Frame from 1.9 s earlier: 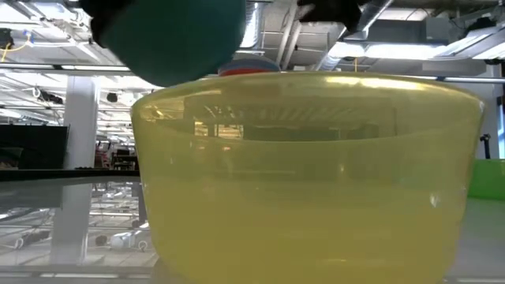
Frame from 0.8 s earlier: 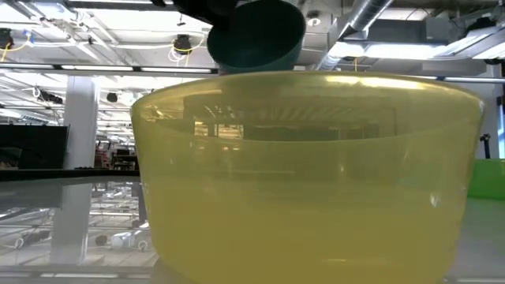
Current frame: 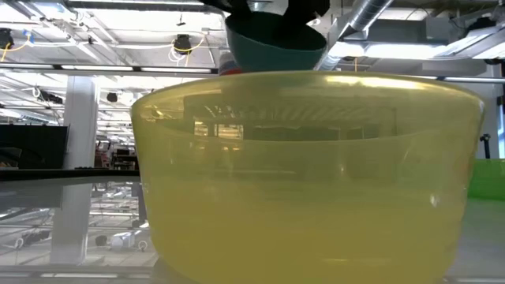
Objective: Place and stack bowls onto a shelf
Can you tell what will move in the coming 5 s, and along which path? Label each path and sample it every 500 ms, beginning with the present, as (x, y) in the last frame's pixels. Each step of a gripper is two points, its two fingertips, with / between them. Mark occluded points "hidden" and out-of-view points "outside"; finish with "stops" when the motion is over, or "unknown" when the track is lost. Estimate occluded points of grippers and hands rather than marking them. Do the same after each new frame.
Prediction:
dark green bowl: (275, 44) (271, 27) (255, 41) (253, 61) stops
robot's left gripper: (250, 11)/(251, 12) outside (192, 32)/(199, 34) (197, 55)/(203, 58) (188, 72)/(195, 78) (202, 84)/(209, 89) (213, 80)/(219, 85) (213, 80)/(221, 83) (218, 84)/(223, 85) stops
robot's right gripper: (280, 39)/(280, 39) (278, 26)/(279, 26) (265, 49)/(266, 49) (258, 63)/(261, 66) (279, 37)/(285, 46) (278, 47)/(283, 57) (287, 38)/(292, 46) (352, 44)/(356, 52) (424, 118)/(429, 121) (426, 146)/(433, 146) (430, 167)/(440, 165)

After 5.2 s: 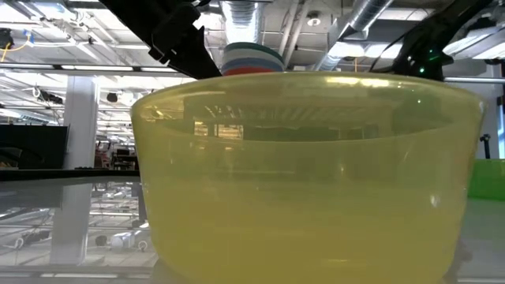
translucent turquoise bowl: hidden hidden hidden (367, 77) (335, 85) (324, 90) stops
translucent yellow bowl: (307, 180) (307, 180) (307, 180) (307, 180) (307, 180) (307, 180) (307, 180) (307, 180) (307, 180) (320, 134) (336, 76)
robot's left gripper: (219, 83)/(224, 85) (217, 84)/(222, 87) (217, 84)/(222, 87) (221, 92)/(227, 93) (222, 91)/(227, 92) (214, 100)/(218, 101) (215, 103)/(208, 90) (215, 105)/(213, 96) (212, 106)/(219, 101) (209, 108)/(220, 98) (196, 92)/(207, 78)
robot's right gripper: (433, 170)/(443, 168) (437, 169)/(438, 169) (428, 138)/(429, 137) (378, 77)/(378, 77) (337, 84)/(337, 84) (332, 72)/(333, 73) (344, 38)/(343, 49) (319, 57)/(314, 74) (312, 52)/(296, 80) (315, 152)/(299, 163) (327, 162)/(327, 162)

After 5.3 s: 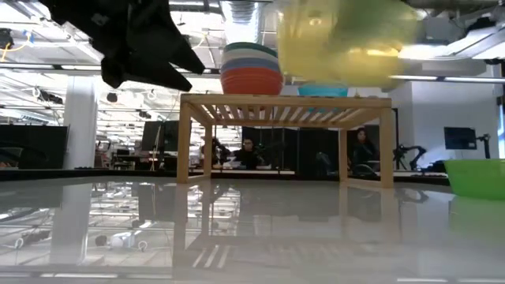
translucent yellow bowl: (346, 41) (327, 35) (321, 80) (326, 84) stops
robot's left gripper: (193, 86)/(202, 72) (228, 144)/(237, 146) (249, 135)/(255, 139) (237, 89)/(244, 88) (239, 60)/(246, 59) (232, 89)/(238, 93) (233, 92)/(239, 95) (236, 87)/(242, 89) (246, 69)/(252, 68) (251, 54)/(257, 49) (248, 35)/(253, 29)
robot's right gripper: (320, 60)/(320, 60) (336, 39)/(336, 39) (329, 76)/(331, 78) (335, 58)/(343, 66) (333, 90)/(339, 94) (323, 58)/(328, 64) (317, 92)/(322, 98) (348, 58)/(352, 65) (424, 75)/(422, 89) (472, 141)/(472, 148) (479, 171)/(480, 173)

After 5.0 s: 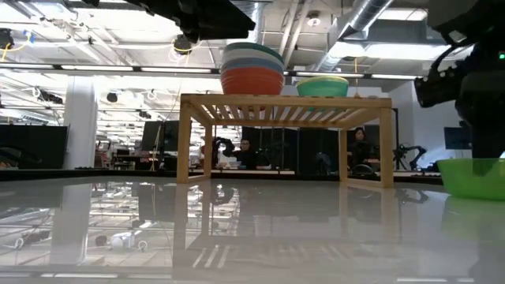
translucent lime green bowl: (483, 179) (475, 148) (467, 118) (418, 72) (347, 41) (331, 66) (325, 80) stops
robot's left gripper: (248, 35)/(253, 29) (246, 34)/(251, 29) (246, 35)/(252, 29) (246, 34)/(252, 28) (246, 34)/(252, 29) (244, 41)/(249, 37) stops
robot's right gripper: (479, 171)/(480, 173) (465, 157)/(467, 161) (481, 174)/(481, 174) (413, 60)/(413, 60) (324, 31)/(324, 31) (318, 77)/(319, 77) (322, 57)/(325, 60) (383, 51)/(383, 60) outside outside outside

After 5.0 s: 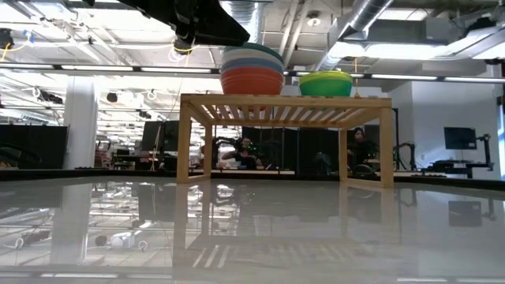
translucent pink bowl: hidden hidden (340, 35) (331, 60) (326, 74) stops
robot's left gripper: (243, 42)/(248, 39) (243, 42)/(248, 39) (243, 42)/(248, 39) (242, 43)/(248, 40) (242, 44)/(247, 41) (242, 43)/(247, 41) (242, 44)/(247, 41) (241, 45)/(247, 42) (236, 47)/(243, 47) (201, 37)/(210, 37) (195, 44)/(203, 45)
robot's right gripper: outside (446, 59)/(446, 60) (341, 28)/(341, 28) (341, 59)/(343, 61) (334, 58)/(338, 62) (339, 80)/(342, 82) (331, 57)/(334, 59) (330, 75)/(332, 76) (301, 44)/(303, 47) (254, 30)/(255, 32) (236, 44)/(237, 47)

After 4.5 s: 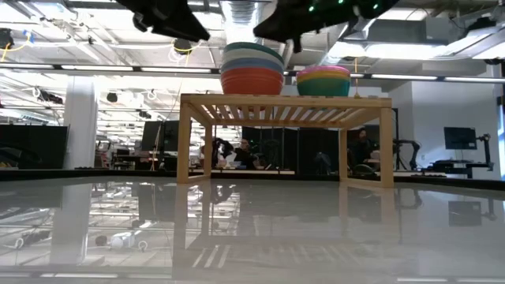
robot's left gripper: (201, 37)/(210, 37) (195, 44)/(203, 45) (194, 44)/(202, 46) (223, 10)/(224, 0) outside outside (136, 24)/(136, 24) (132, 42)/(132, 42) (123, 48)/(123, 48) (124, 58)/(124, 58) (114, 67)/(114, 67)
robot's right gripper: (254, 30)/(255, 32) (236, 44)/(237, 47) (257, 21)/(258, 23) (293, 6)/(293, 6) outside (387, 4)/(387, 4) (408, 25)/(407, 26) (412, 40)/(412, 40) (416, 46)/(415, 46) (410, 62)/(410, 62) (410, 69)/(409, 70)

